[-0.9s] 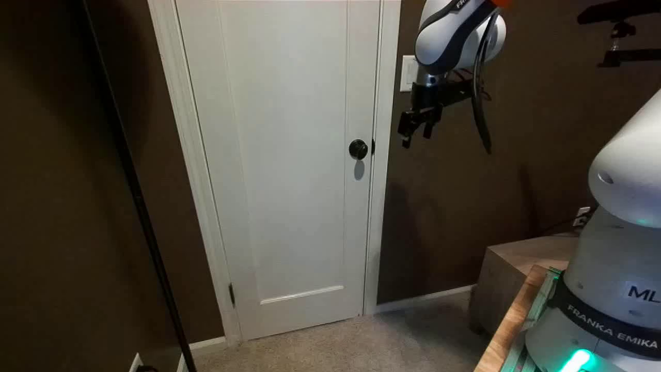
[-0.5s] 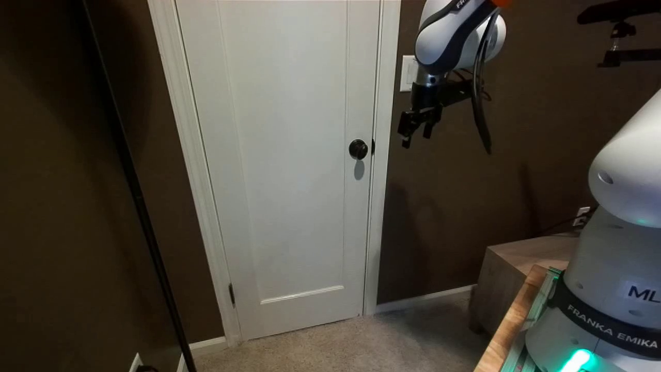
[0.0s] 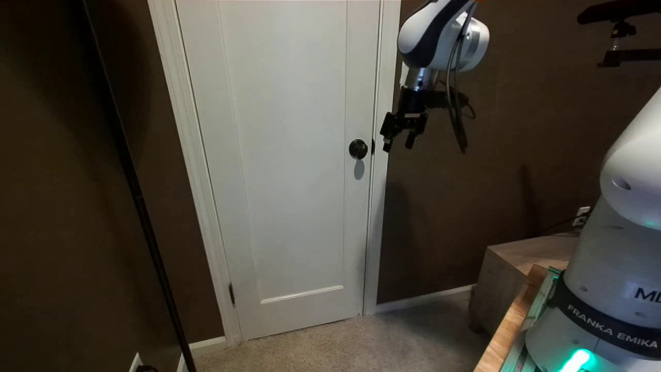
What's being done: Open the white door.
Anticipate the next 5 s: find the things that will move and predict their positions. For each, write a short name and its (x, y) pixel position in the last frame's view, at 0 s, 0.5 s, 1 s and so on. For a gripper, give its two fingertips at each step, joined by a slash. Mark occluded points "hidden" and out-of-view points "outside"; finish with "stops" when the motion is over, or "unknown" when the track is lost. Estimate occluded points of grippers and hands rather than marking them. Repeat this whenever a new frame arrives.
gripper: (409, 148)/(388, 151) (390, 151)/(370, 147) (385, 151)/(367, 145) (377, 154)/(359, 148) (376, 155)/(357, 150) (368, 155)/(355, 152) (367, 157)/(355, 154) (366, 157)/(357, 155) (367, 154)/(358, 156) (367, 151)/(359, 156) (366, 149)/(361, 157)

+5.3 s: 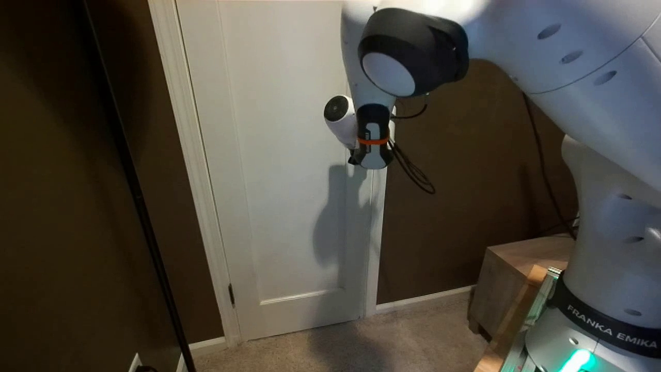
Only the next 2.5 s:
gripper: (366, 149)/(362, 158) (369, 151)/(366, 161) (374, 160)/(370, 171) (410, 152)/(400, 174) (432, 146)/(425, 164) (458, 120)/(461, 122)

